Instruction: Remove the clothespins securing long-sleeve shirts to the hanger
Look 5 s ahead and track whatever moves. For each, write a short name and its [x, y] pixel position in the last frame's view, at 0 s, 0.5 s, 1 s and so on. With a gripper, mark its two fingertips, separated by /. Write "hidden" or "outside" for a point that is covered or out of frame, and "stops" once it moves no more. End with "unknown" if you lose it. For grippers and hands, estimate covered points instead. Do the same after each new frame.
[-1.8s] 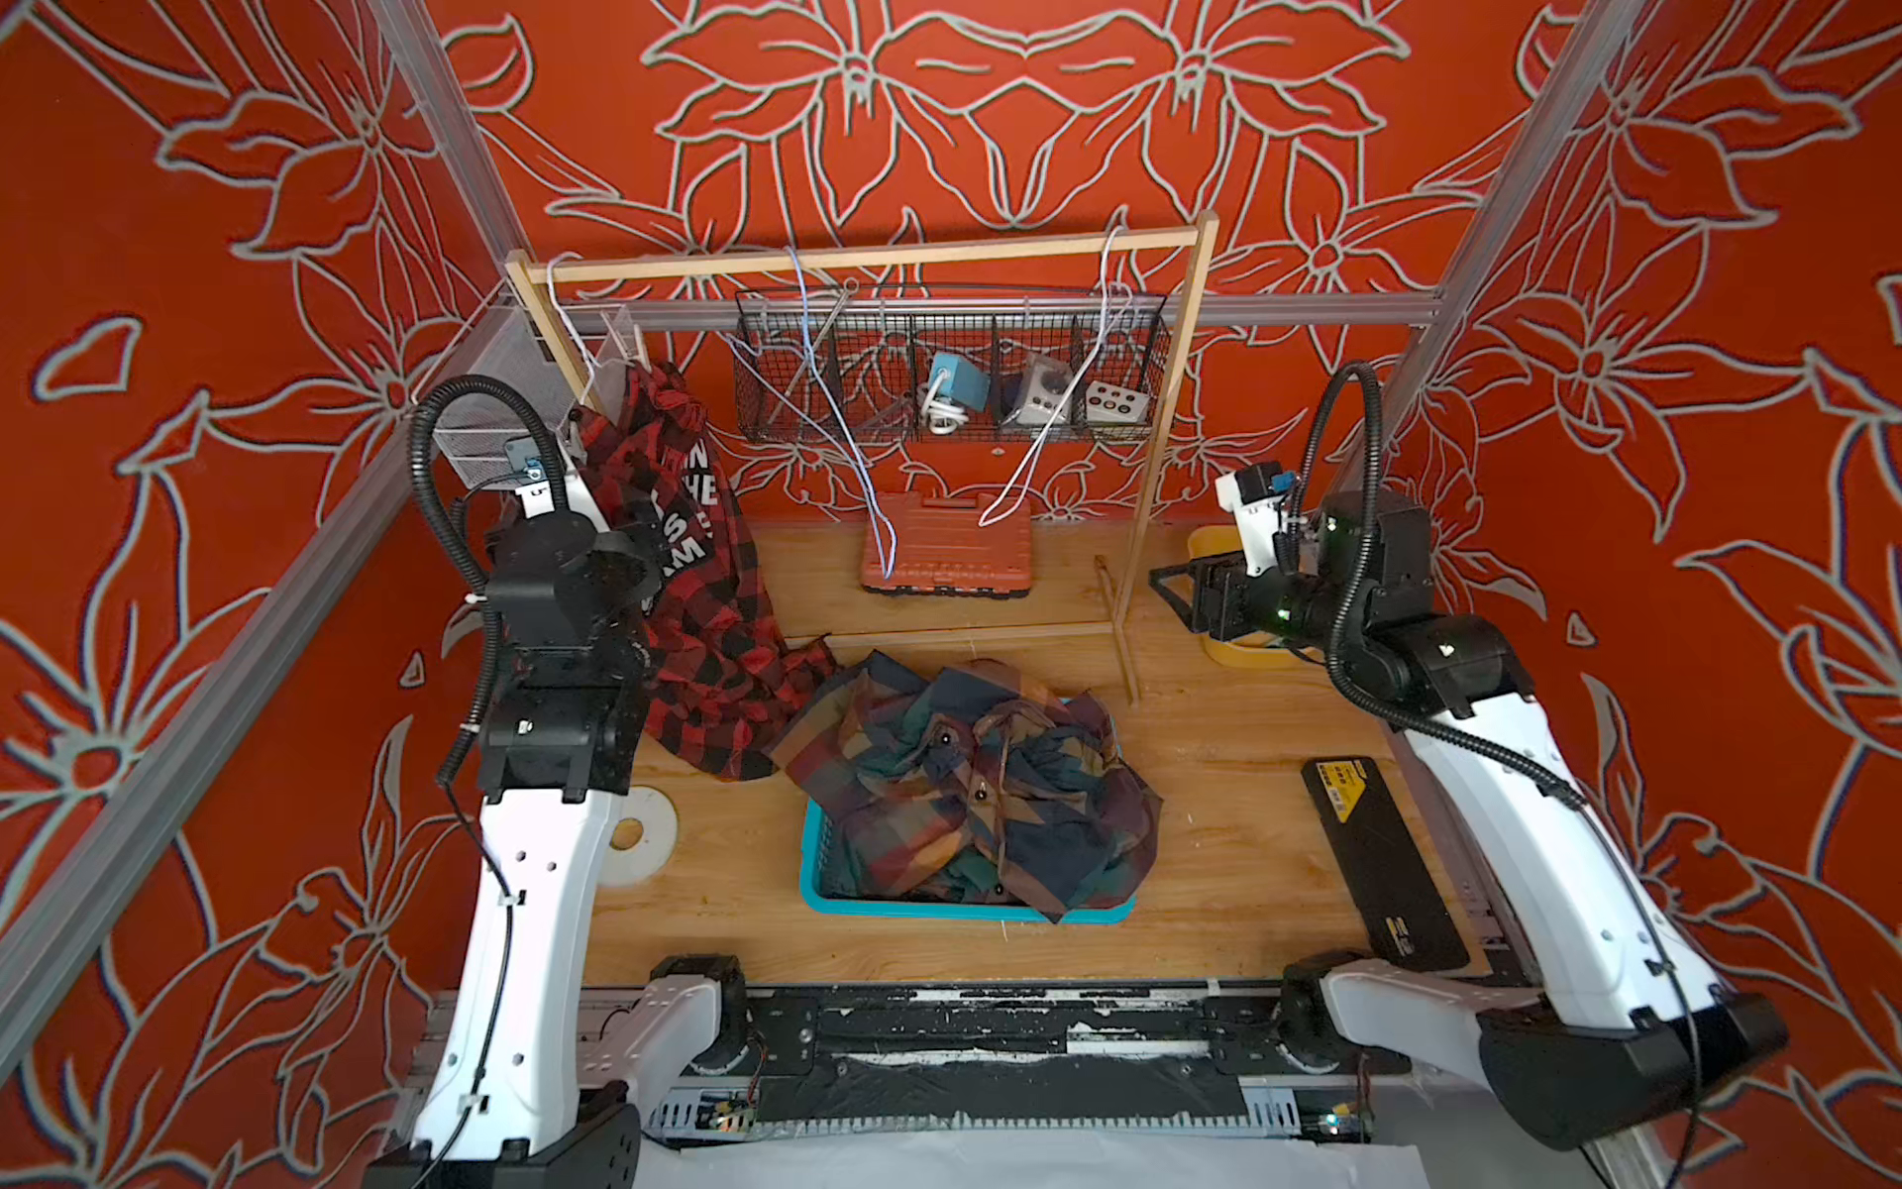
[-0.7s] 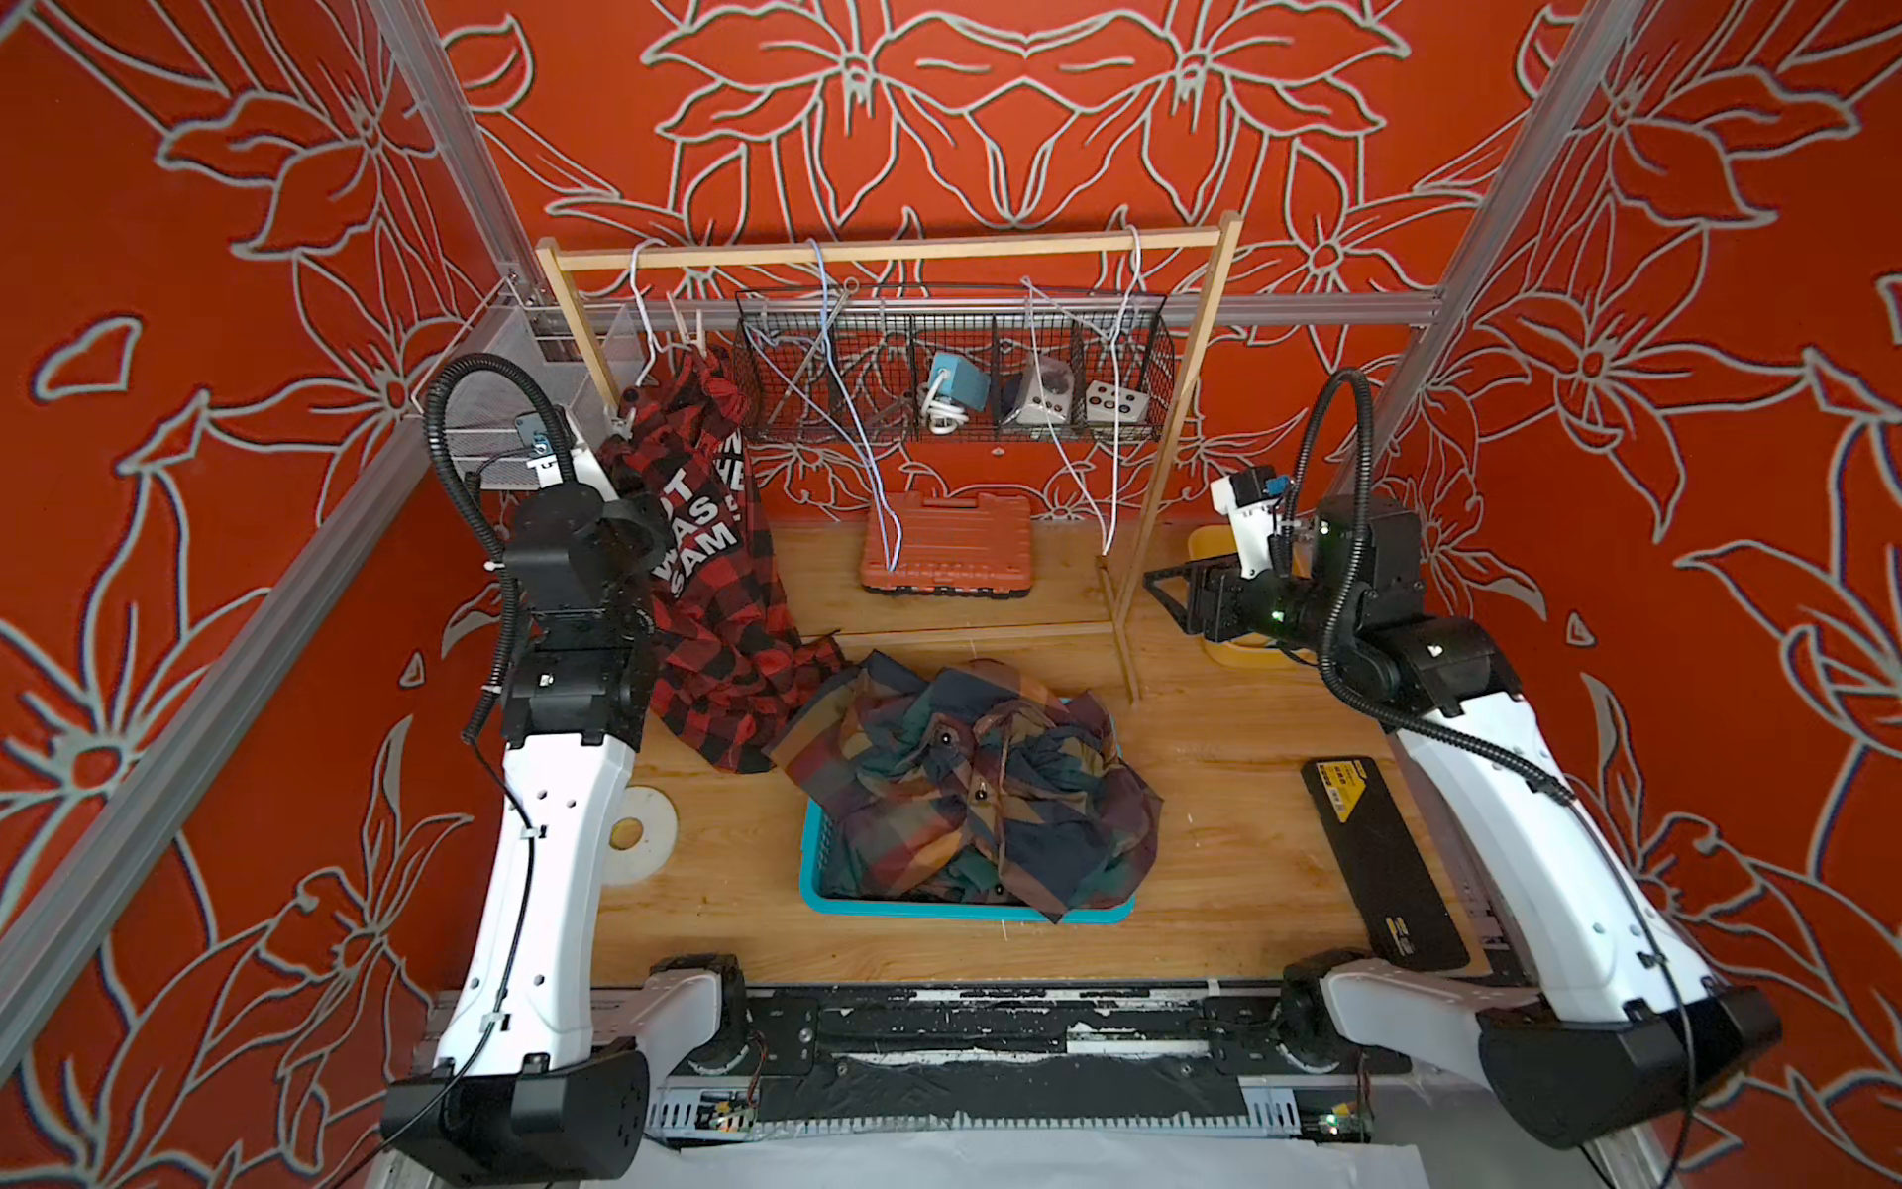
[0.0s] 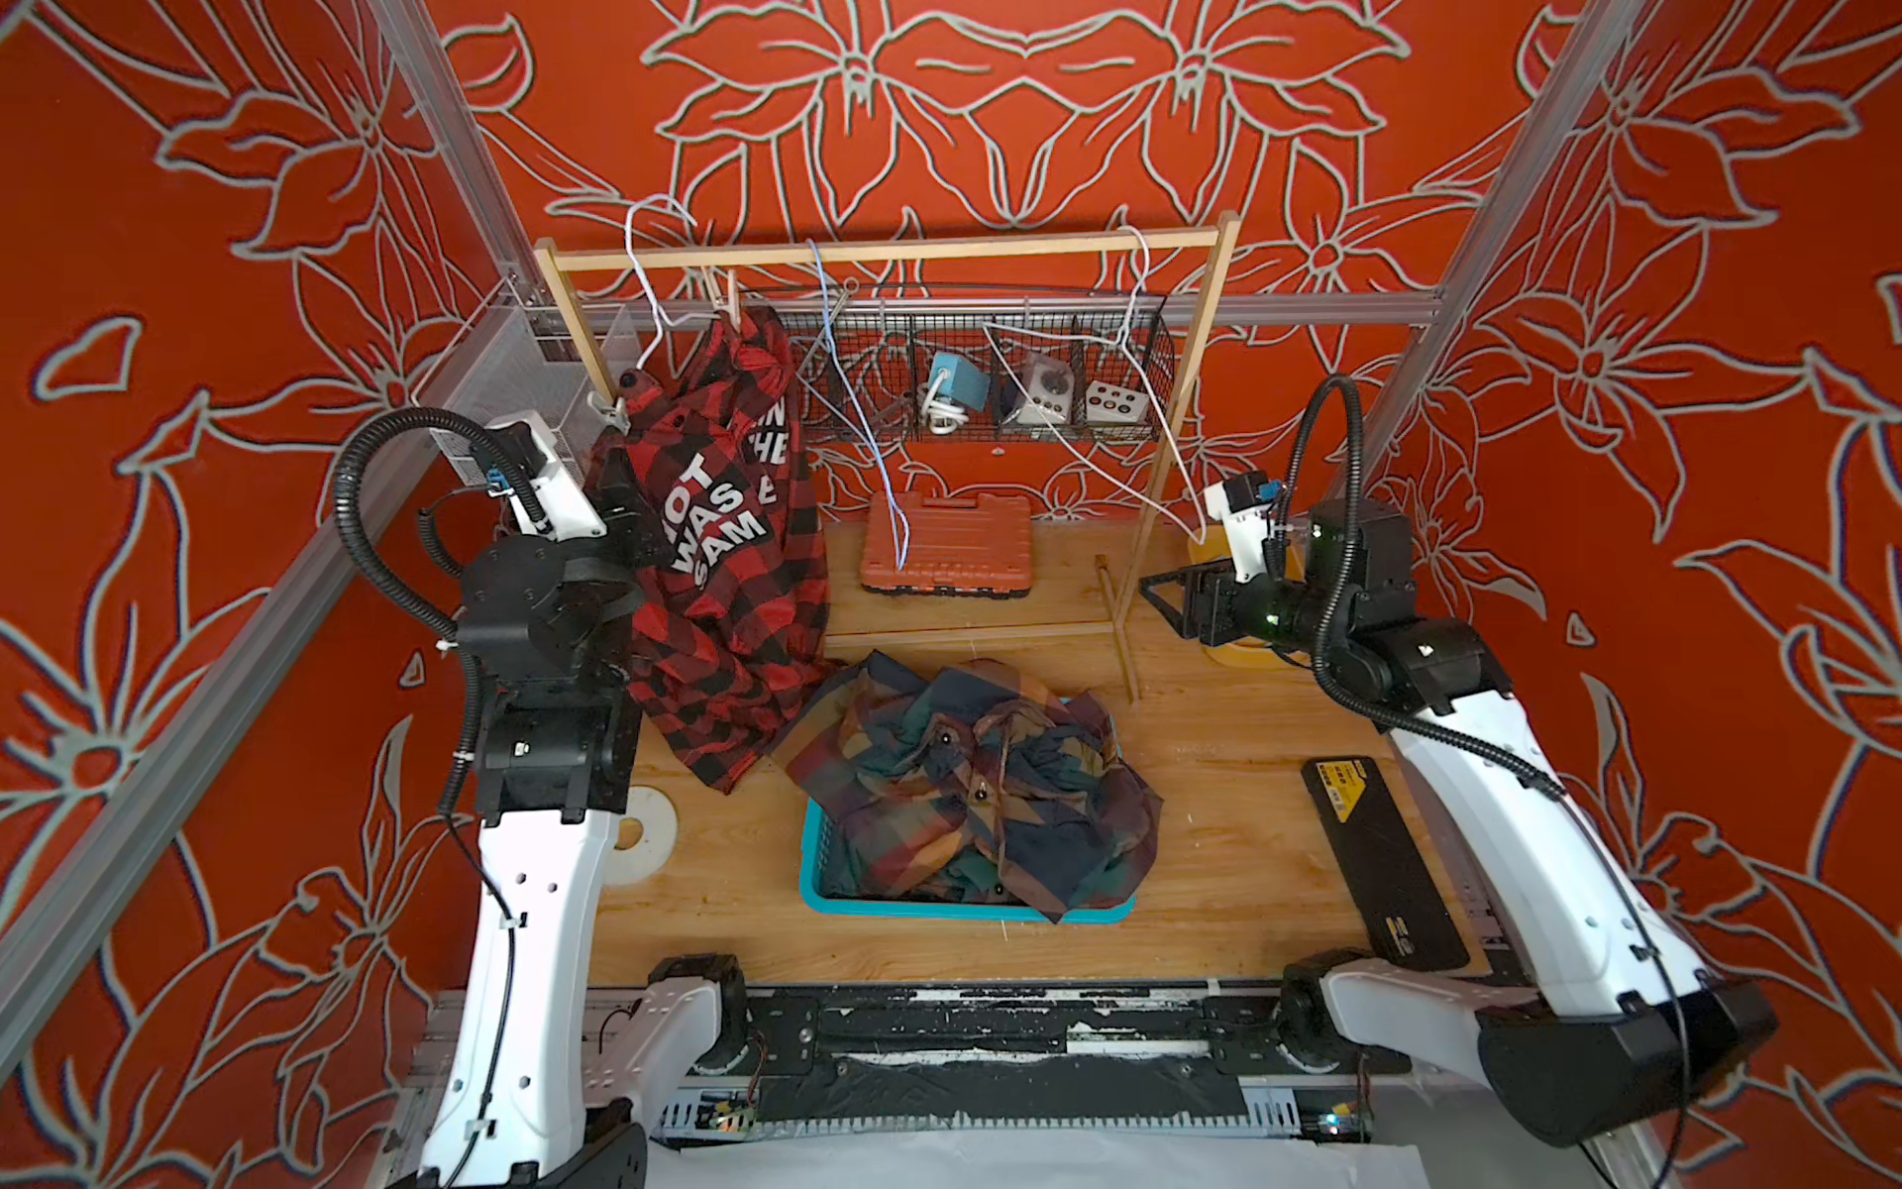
red and black plaid shirt: [722, 550] [755, 609] [777, 656] [788, 686] [794, 697] [818, 703] [844, 688] [882, 672] [911, 659] [924, 656] [935, 655]
white wire hanger: [666, 327] [734, 452] [784, 537] [805, 591] [813, 608] [864, 631] [906, 630] [963, 613] [1006, 607] stops
pale pink clothespin: [728, 294] [797, 401] [843, 498] [860, 556] [864, 574] [914, 603] [968, 603] [1035, 594] [1092, 606] [1113, 614] [1125, 619]
whitish clothespin: [618, 416] [672, 508] [718, 584] [739, 635] [753, 648] [808, 657] [852, 647] [892, 613] [912, 587] [911, 575] [906, 565]
left gripper: [618, 455]/[630, 464] [666, 547]/[678, 556] [708, 618]/[720, 625] [729, 665]/[741, 671] [742, 678]/[754, 684] [788, 687]/[799, 694] [828, 674]/[836, 684] [865, 634]/[871, 646] [885, 605]/[889, 617] [887, 593]/[889, 605] [885, 583]/[886, 595]
right gripper: [1138, 580]/[1150, 597] [1135, 589]/[1147, 606] [1137, 592]/[1149, 610] [1138, 594]/[1150, 614] [1137, 597]/[1149, 616] [1135, 603]/[1147, 622] [1132, 615]/[1138, 634] [1132, 631]/[1119, 659] [1145, 628]/[1129, 663] [1151, 620]/[1131, 661] [1155, 612]/[1130, 659]

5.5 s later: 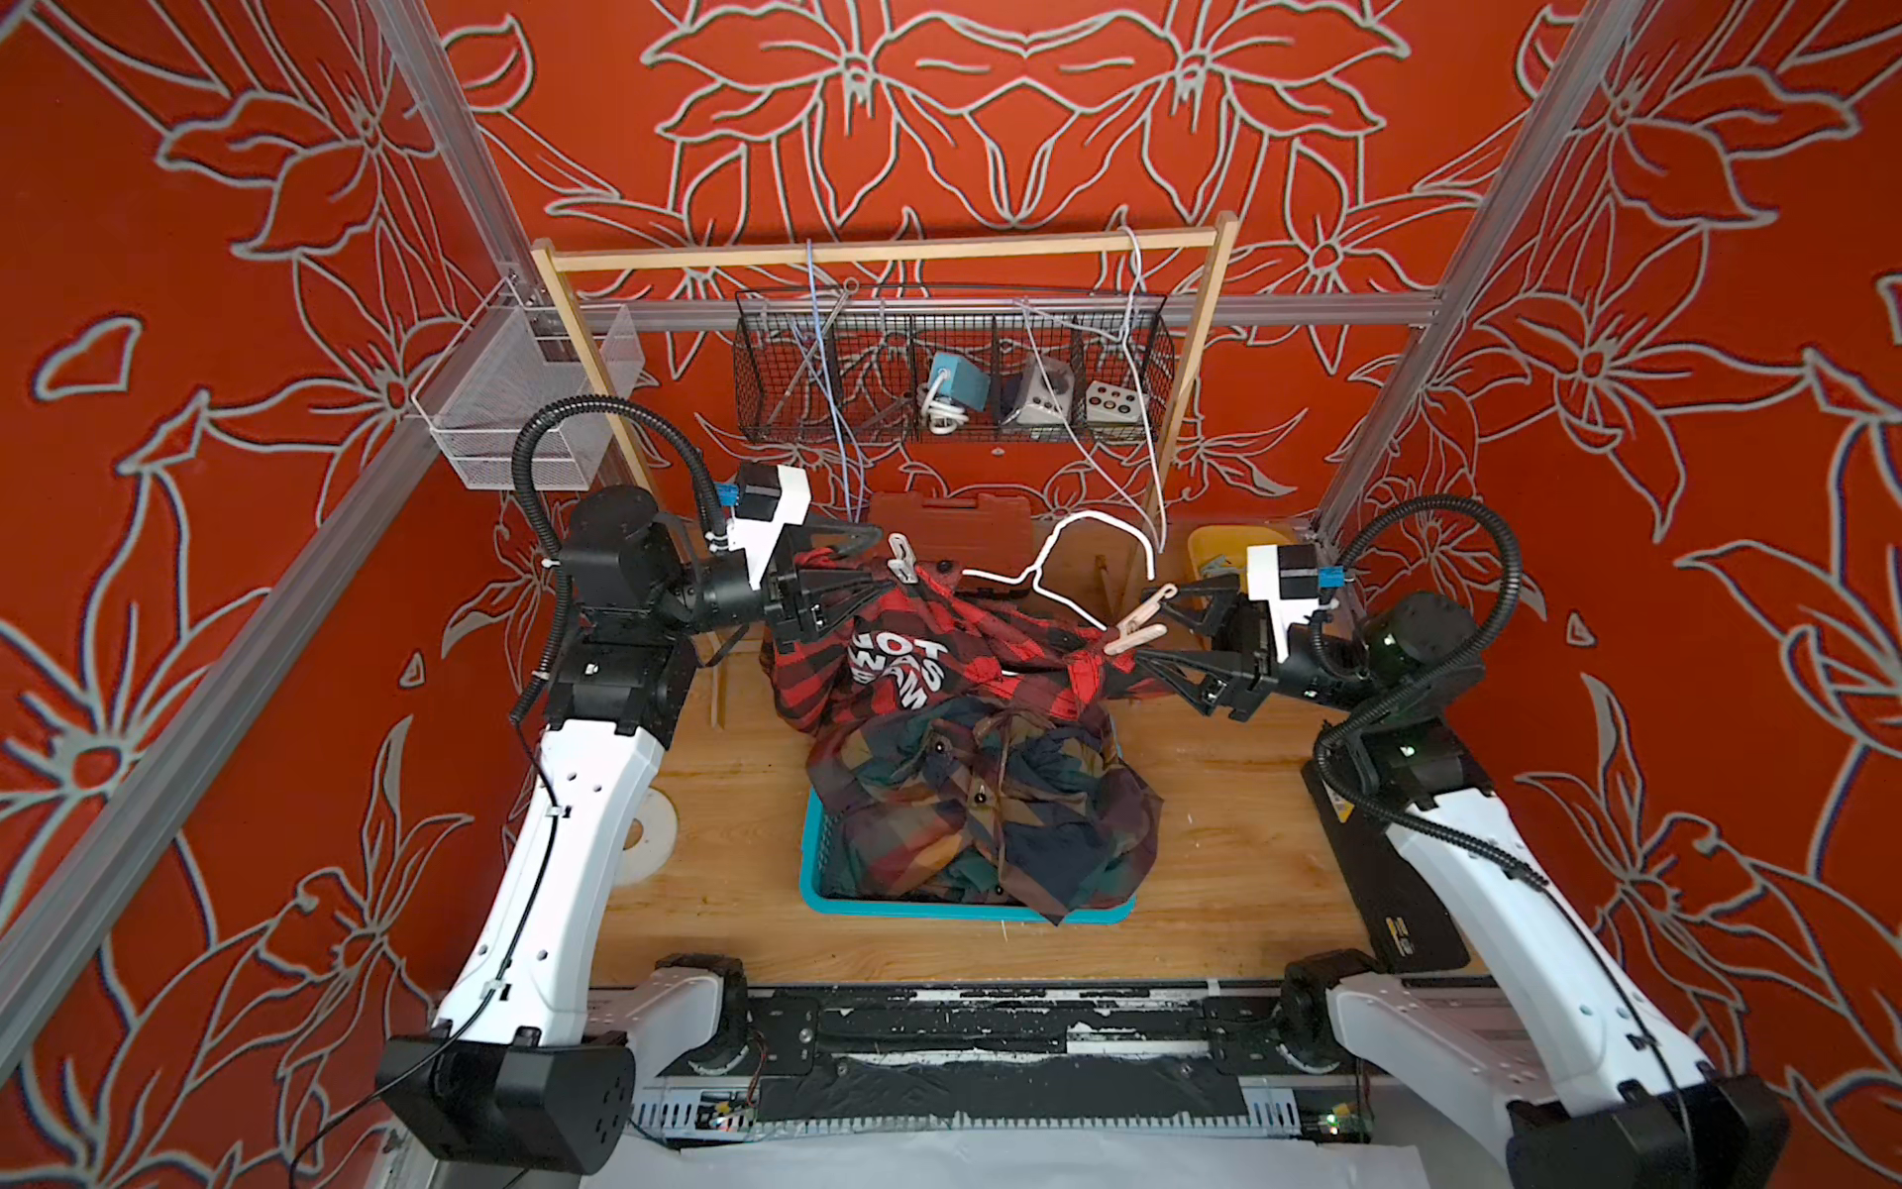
pale pink clothespin: [1138, 624] [1145, 625] [1148, 627] [1153, 627] [1150, 625] [1148, 623] [1146, 625] [1143, 633] [1175, 618] [1239, 606] [1258, 626]
right gripper: [1159, 603]/[1129, 657] [1134, 608]/[1110, 662] [1116, 614]/[1106, 656] [1112, 620]/[1106, 651] [1113, 615]/[1106, 650] [1114, 610]/[1106, 649] [1120, 606]/[1112, 649] [1131, 614]/[1123, 646] [1168, 605]/[1161, 619] [1238, 590]/[1232, 603] [1266, 609]/[1266, 625]

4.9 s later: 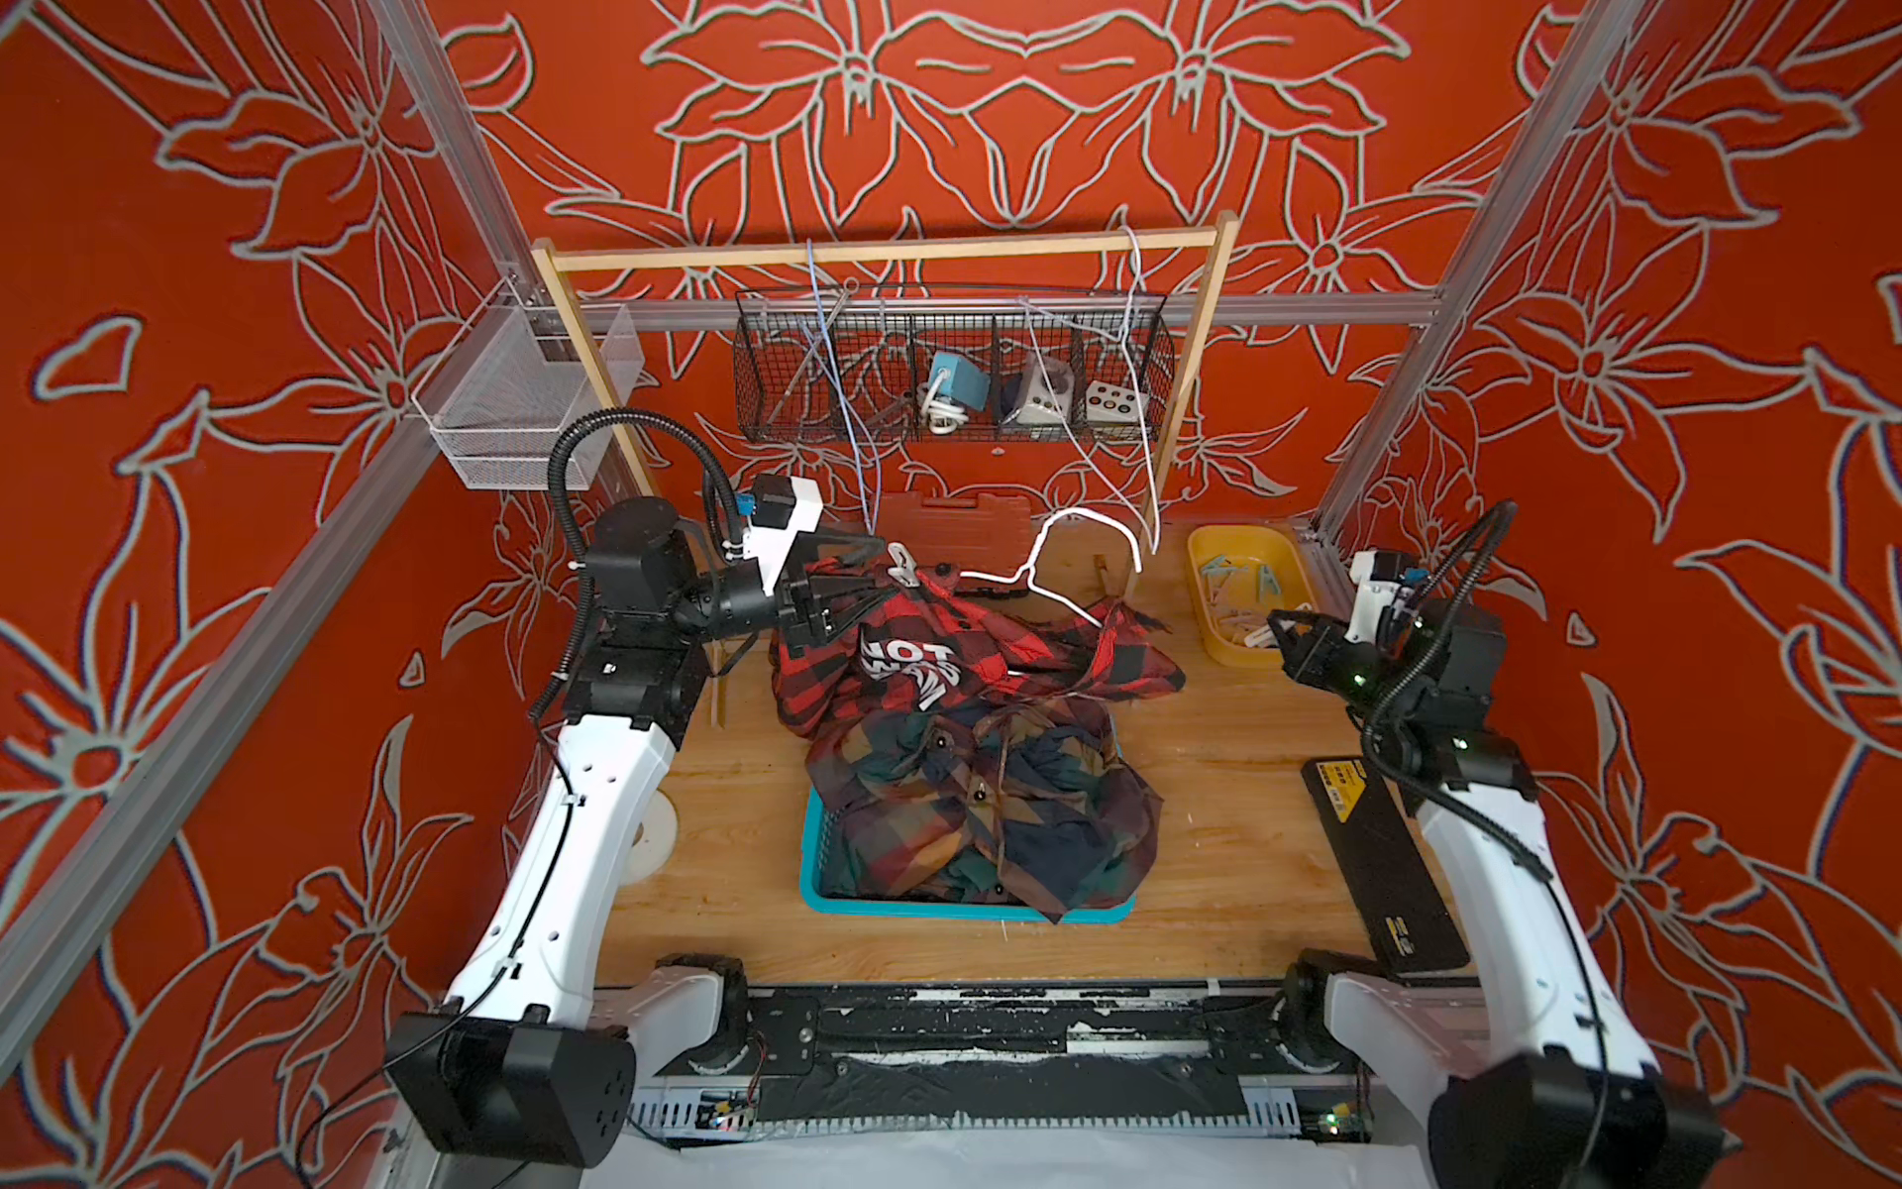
white wire hanger: [1019, 597] [1026, 597] [1028, 597] [1028, 597] [1028, 598] [1028, 604] [1023, 614] [1012, 629] stops
left gripper: [889, 580]/[889, 592] [898, 580]/[898, 592] [903, 580]/[903, 592] [903, 579]/[903, 591] [903, 574]/[903, 593] [899, 556]/[903, 622] [898, 550]/[905, 635] [900, 556]/[908, 632] [902, 567]/[909, 623] [903, 584]/[908, 611] [905, 592]/[906, 606]
right gripper: [1269, 615]/[1269, 630] [1262, 585]/[1249, 601] [1245, 565]/[1214, 580] [1142, 625]/[1120, 664] [1088, 652]/[1082, 669] [1092, 657]/[1088, 671] [1089, 666]/[1086, 678] [1080, 678]/[1077, 690] [1076, 684]/[1073, 696] stops

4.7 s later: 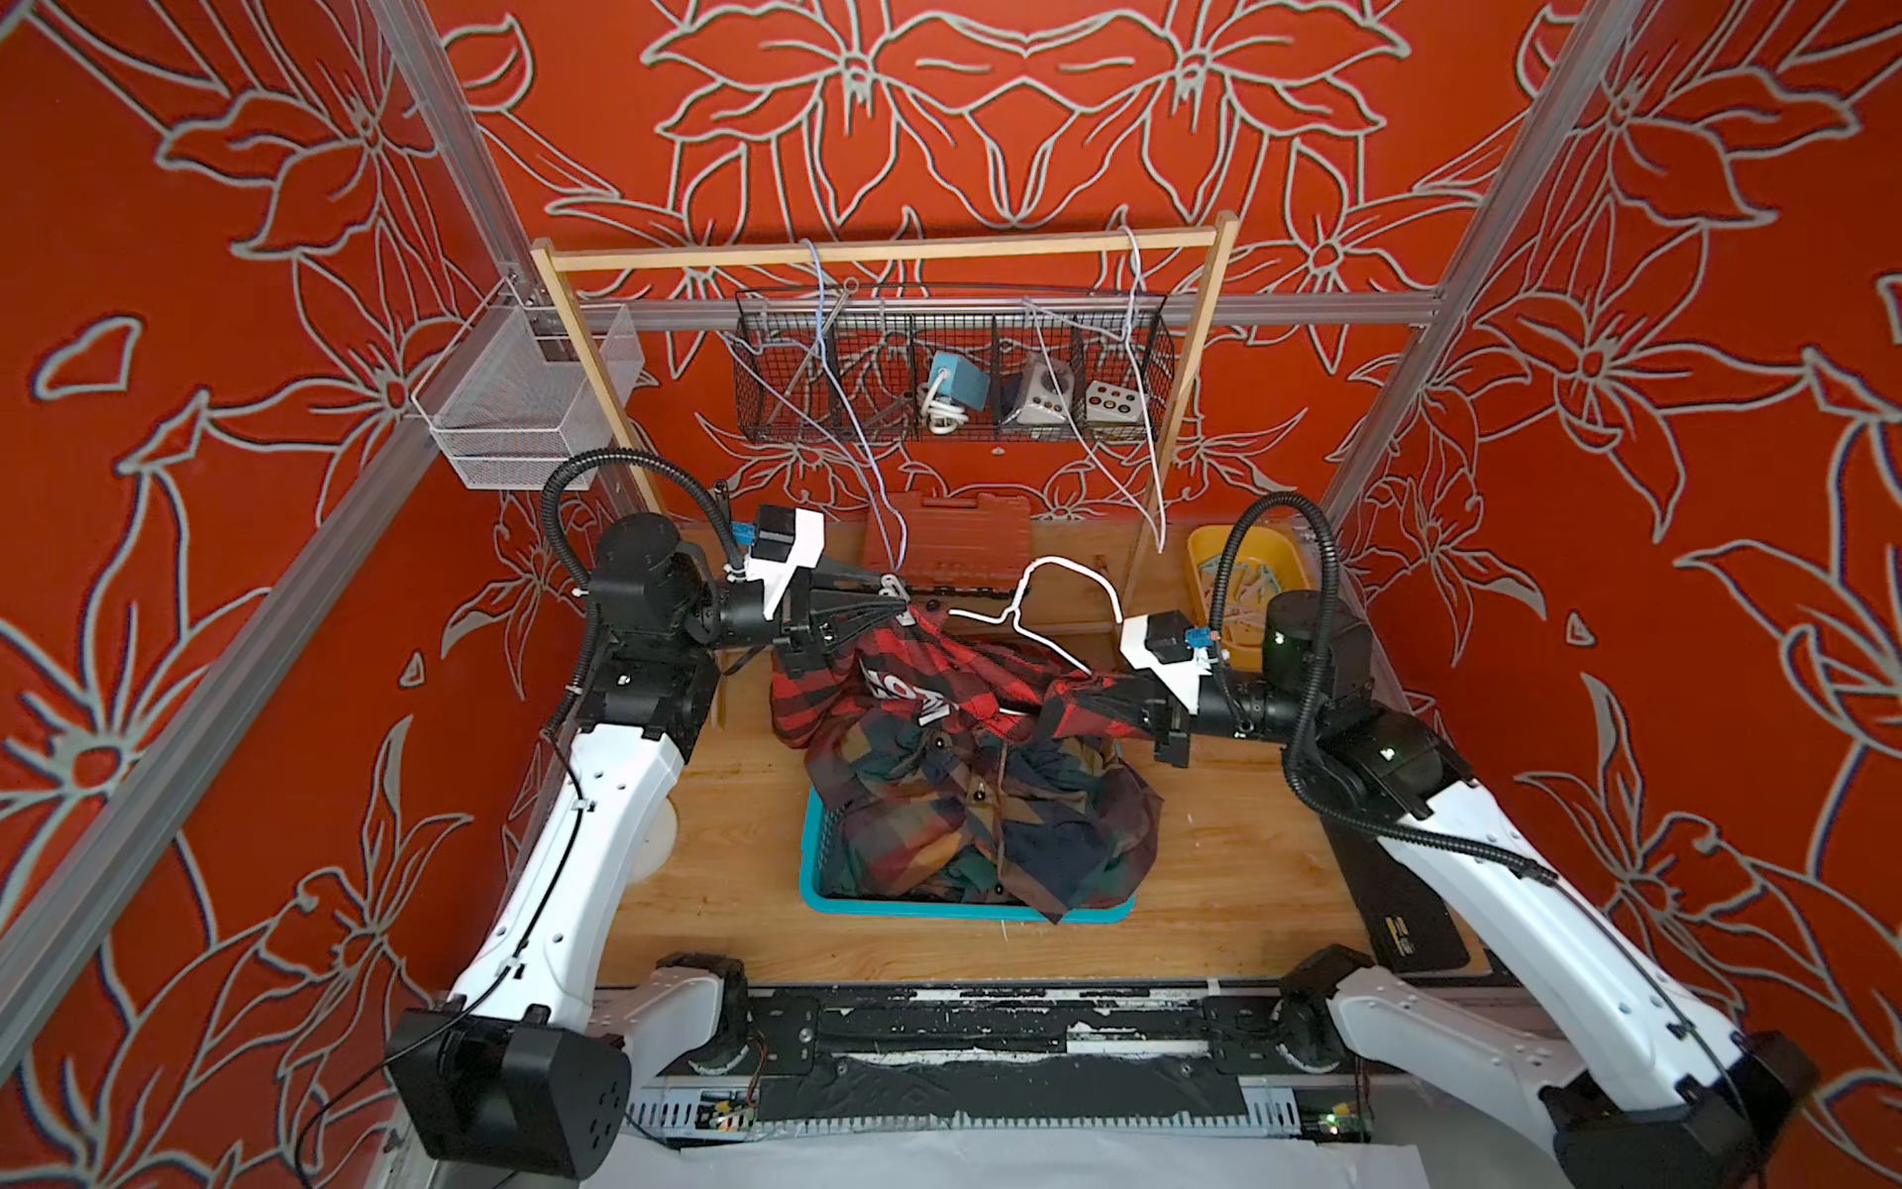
red and black plaid shirt: [945, 678] [939, 684] [947, 708] [955, 732] stops
white wire hanger: [1007, 636] [1004, 636] [994, 664] [984, 691] [978, 707] stops
whitish clothespin: [895, 600] [898, 600] [912, 592] [927, 584] [937, 571] [940, 559] [940, 558] [937, 557] [939, 559] [939, 554] [964, 542]
left gripper: [903, 592]/[906, 606] [906, 592]/[906, 606] [919, 584]/[922, 598] [932, 576]/[938, 590] [940, 564]/[948, 577] [943, 553]/[949, 565] [944, 552]/[950, 564] [943, 551]/[949, 563] [945, 553]/[951, 565] [947, 550]/[954, 567] [921, 532]/[965, 581]
right gripper: [1073, 684]/[1070, 696] [1058, 684]/[1055, 696] [1079, 699]/[1065, 713] [1099, 713]/[1076, 730] [1089, 675]/[1058, 700] [1018, 597]/[991, 627] [953, 584]/[937, 606] [938, 572]/[923, 596] [942, 565]/[927, 586] [937, 557]/[927, 571] [961, 551]/[952, 563]

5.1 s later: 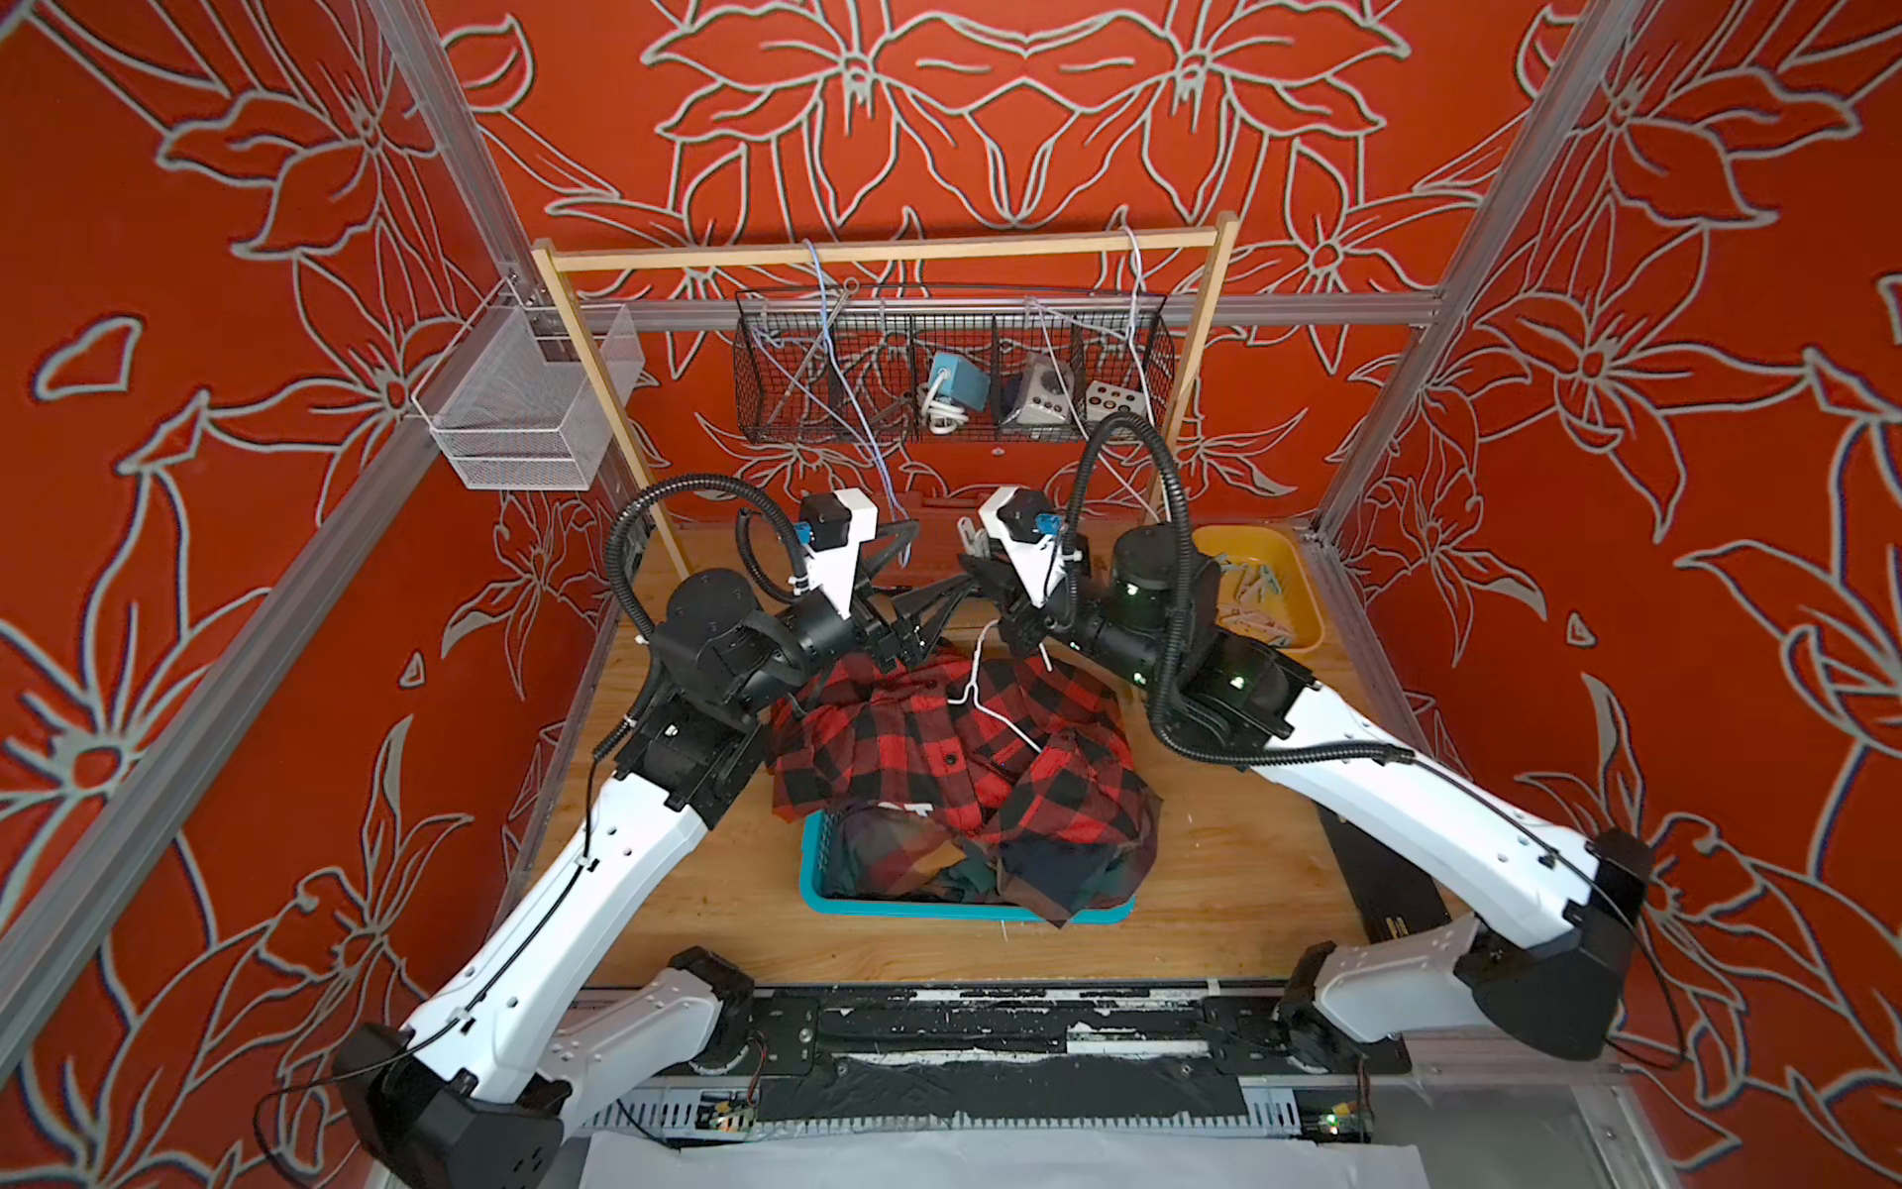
white wire hanger: [978, 707] [978, 707] [978, 707] [978, 707] [978, 707] [978, 707] [978, 705] [978, 699] [978, 701] [977, 698] [996, 671]
whitish clothespin: [972, 538] [1207, 597] [1213, 592] stops
left gripper: [912, 526]/[969, 586] [866, 511]/[935, 578] [848, 545]/[918, 602] [830, 579]/[901, 625] [813, 607]/[886, 645] [804, 624]/[877, 654] stops
right gripper: [969, 550]/[960, 562] [1192, 612]/[1177, 621] [1194, 601]/[1175, 611] [1196, 590]/[1172, 601] [1157, 622]/[1138, 642] [1042, 696]/[1031, 727] [971, 683]/[974, 710] [940, 675]/[956, 699] [970, 672]/[980, 693] [953, 678]/[964, 695] [968, 649]/[975, 661]

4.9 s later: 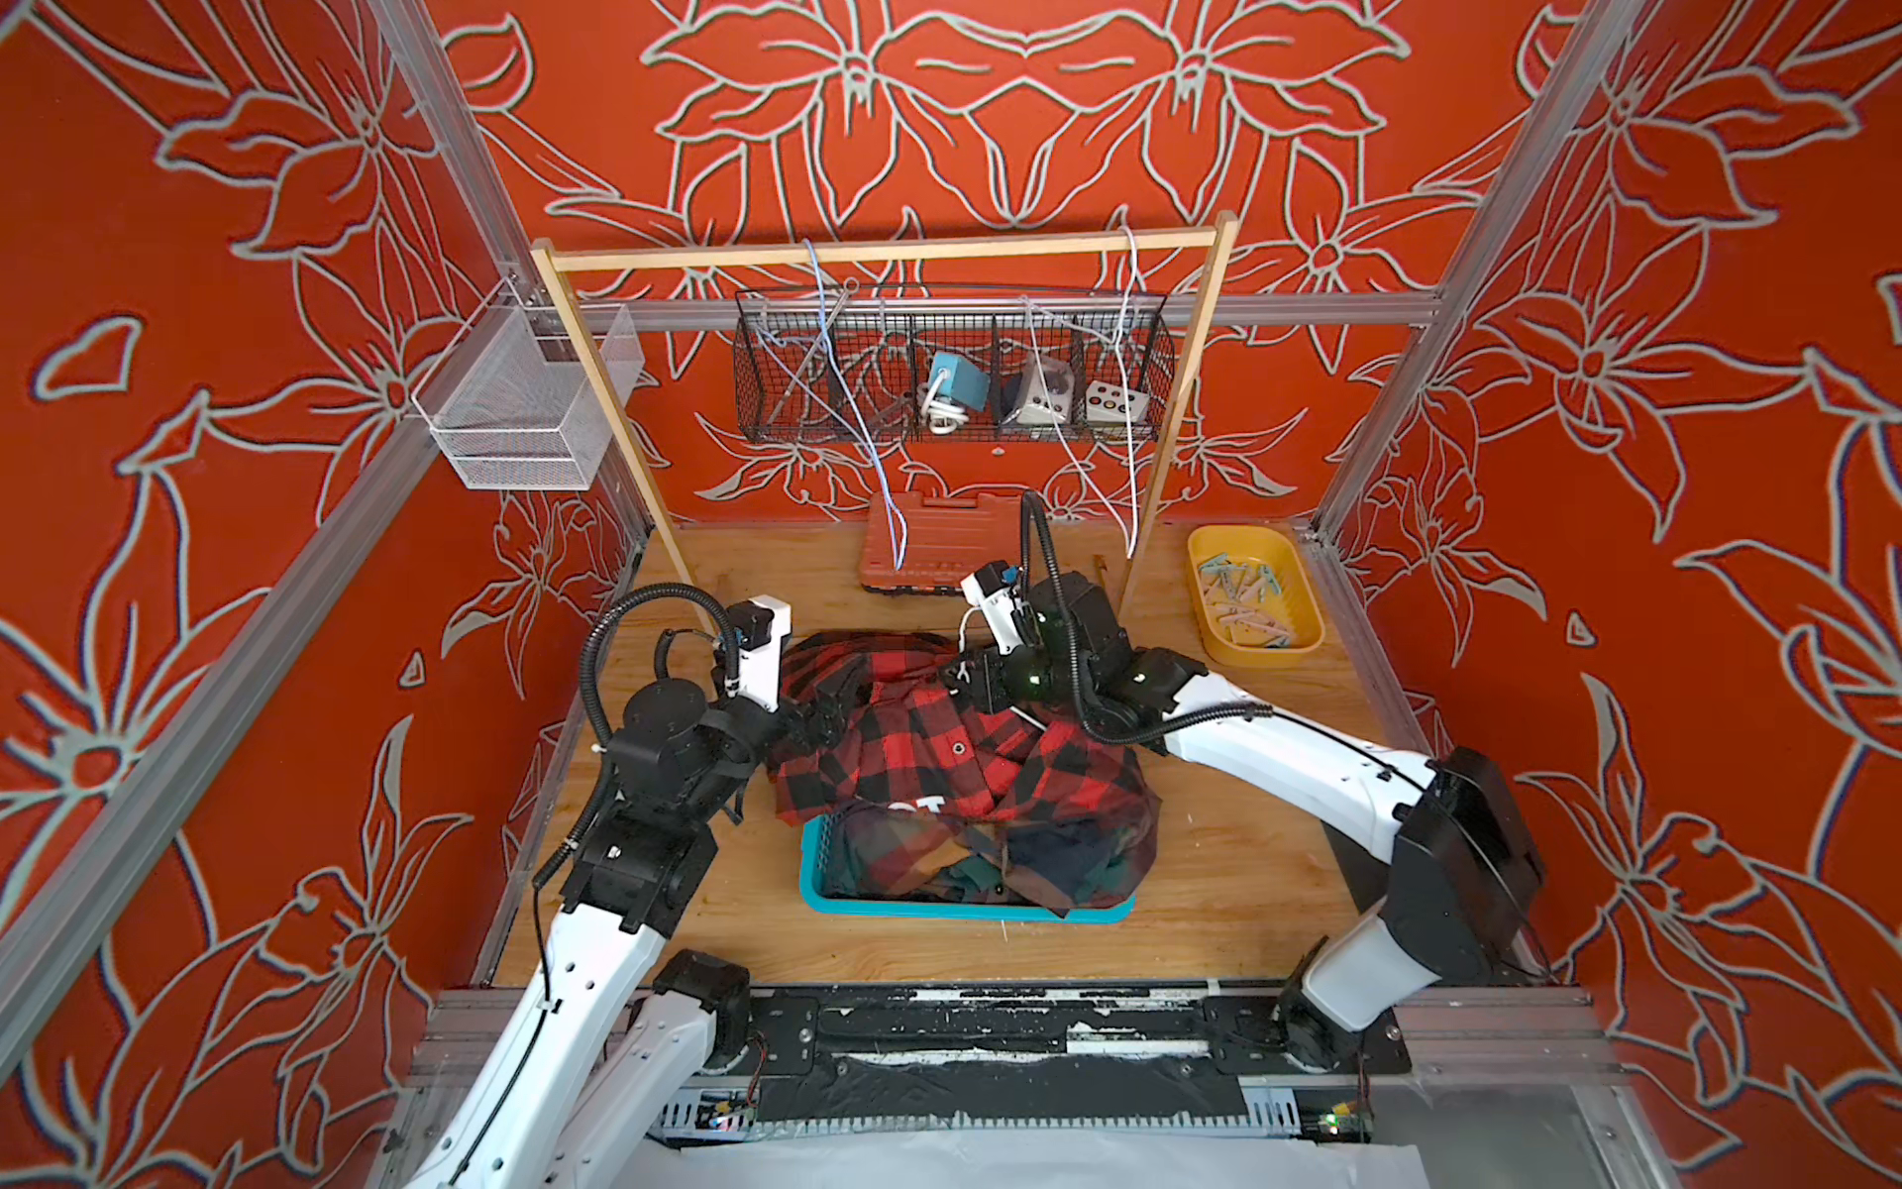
red and black plaid shirt: [954, 737] [998, 681] [1029, 667] [1050, 669] [1054, 673] [1055, 684] [1065, 696] [1067, 700] [1061, 700] stops
white wire hanger: [975, 687] [1054, 628] [1098, 615] [1125, 619] [1135, 621] [1157, 625] [1155, 630] [1142, 628] [1137, 627] stops
left gripper: [799, 630]/[871, 660] [818, 618]/[885, 648] [852, 617]/[897, 649] [882, 620]/[903, 651] [867, 626]/[876, 638] [816, 633]/[844, 653] [827, 647]/[875, 699] [895, 658]/[916, 713] [877, 655]/[887, 679] [840, 661]/[849, 671] [821, 681]/[830, 690]
right gripper: [942, 672]/[951, 684] [1040, 587]/[1040, 599] [1087, 568]/[1084, 580] [1110, 571]/[1107, 583] [1122, 574]/[1120, 586] [1151, 577]/[1148, 589] [1144, 584]/[1141, 596] [1125, 582]/[1122, 594] [1123, 582]/[1120, 593] [1134, 574]/[1131, 586] [1149, 565]/[1147, 577]

